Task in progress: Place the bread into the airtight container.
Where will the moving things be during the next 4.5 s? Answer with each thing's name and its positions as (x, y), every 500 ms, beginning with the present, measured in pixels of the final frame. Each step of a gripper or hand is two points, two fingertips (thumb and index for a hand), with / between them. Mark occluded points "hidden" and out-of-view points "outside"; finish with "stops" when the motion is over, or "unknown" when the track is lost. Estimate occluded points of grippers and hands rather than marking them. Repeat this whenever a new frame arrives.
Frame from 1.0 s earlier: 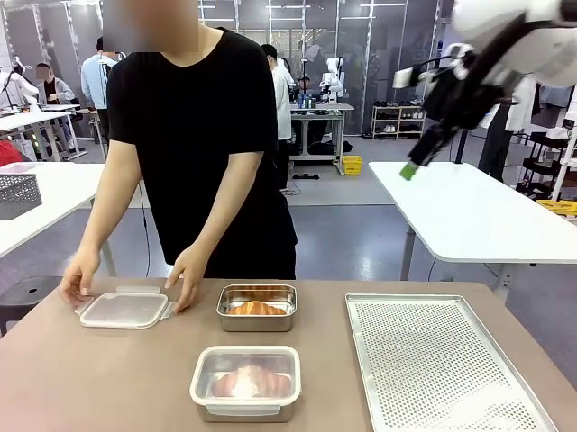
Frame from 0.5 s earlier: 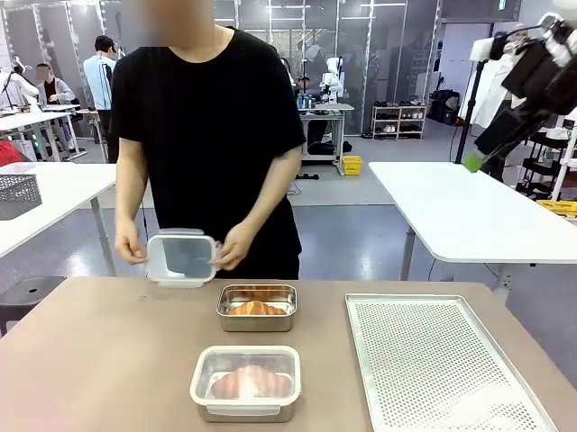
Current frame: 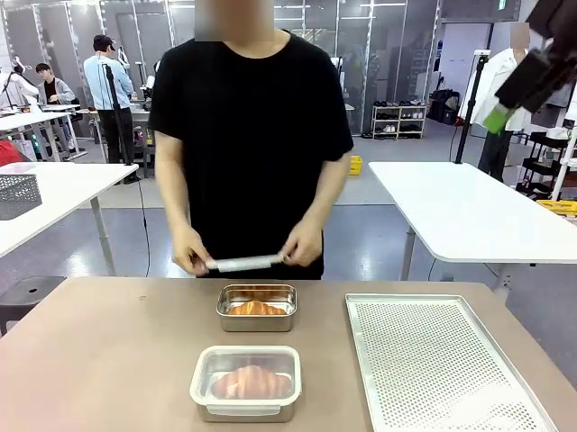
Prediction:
clear plastic lid with white rim: (244, 264) (258, 298) stops
human hand on the left: (212, 264)/(196, 273) (222, 298)/(205, 304) (223, 299)/(205, 305) (259, 275)/(253, 305) (257, 283)/(249, 312) (229, 302)/(234, 313) (218, 257)/(220, 267) (199, 271)/(195, 278) (220, 275)/(214, 281) (237, 273)/(231, 279)
human hand on the right: (279, 258)/(287, 263) (296, 299)/(308, 307) (293, 300)/(305, 314) (262, 272)/(252, 297) (269, 283)/(254, 304) (289, 301)/(285, 310) (339, 249)/(343, 263) (333, 259)/(337, 265) (310, 269)/(314, 275) (331, 273)/(336, 280)
robot's right gripper: (526, 106)/(489, 121) (529, 78)/(493, 91) (533, 75)/(497, 88) stops

